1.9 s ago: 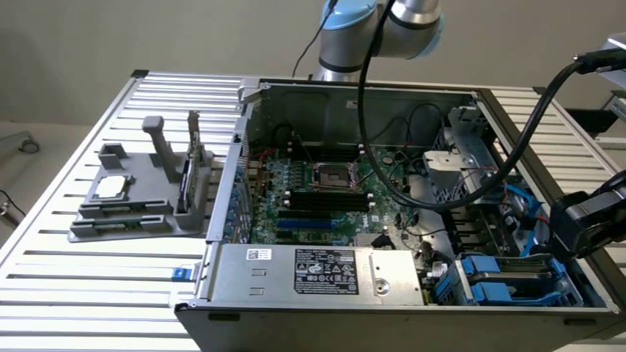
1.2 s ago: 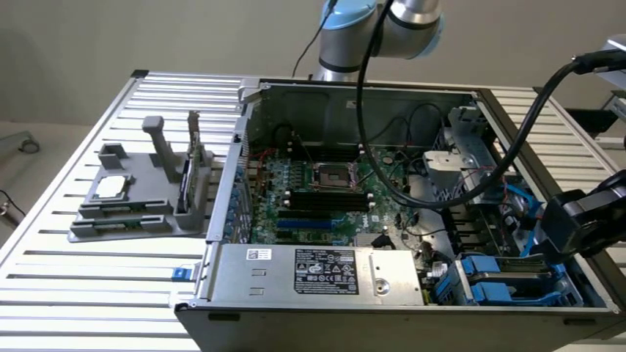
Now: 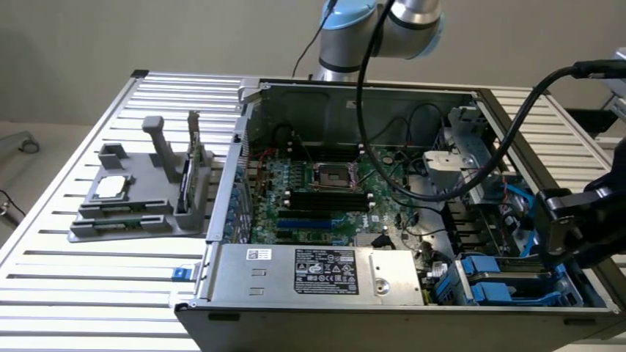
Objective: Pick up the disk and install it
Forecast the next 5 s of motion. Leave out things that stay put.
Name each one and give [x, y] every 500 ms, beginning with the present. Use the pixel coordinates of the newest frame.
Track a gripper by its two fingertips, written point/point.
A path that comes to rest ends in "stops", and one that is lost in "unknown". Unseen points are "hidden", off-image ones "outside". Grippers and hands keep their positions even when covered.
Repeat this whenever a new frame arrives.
gripper: [576, 260]/[544, 260] [574, 264]/[543, 262] [568, 269]/[546, 265] [568, 273]/[545, 268] [567, 276]/[544, 269] [567, 279]/[544, 271] [566, 281]/[543, 271] [561, 275]/[538, 266] [556, 271]/[534, 262] stops

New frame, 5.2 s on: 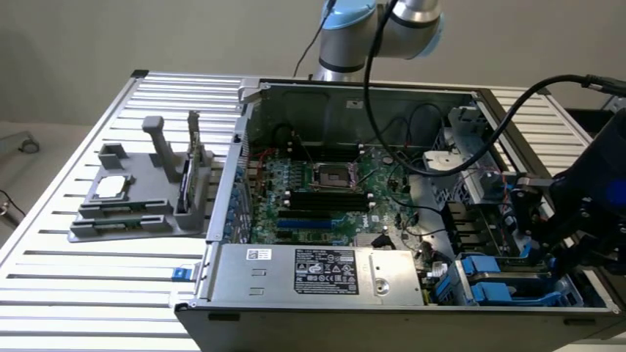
gripper: [554, 269]/[532, 259] [556, 268]/[535, 258] [558, 266]/[536, 256] [556, 265]/[535, 255] [555, 264]/[534, 253] [554, 262]/[534, 252] [554, 260]/[533, 249] stops

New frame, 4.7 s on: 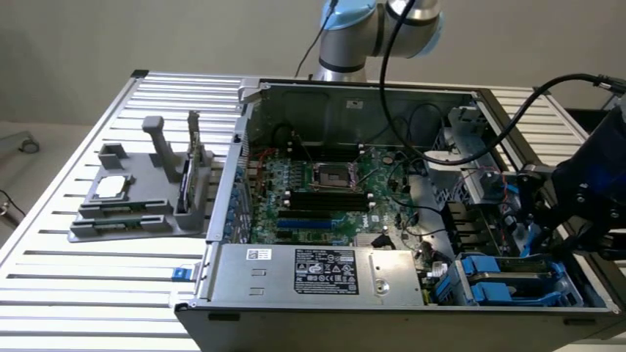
gripper: [555, 255]/[535, 244] [552, 256]/[533, 245] [551, 255]/[532, 244] [543, 249]/[537, 246] [541, 249]/[535, 245] [538, 246]/[532, 242] [535, 246]/[529, 241] [532, 245]/[526, 240] [528, 244]/[522, 240] stops

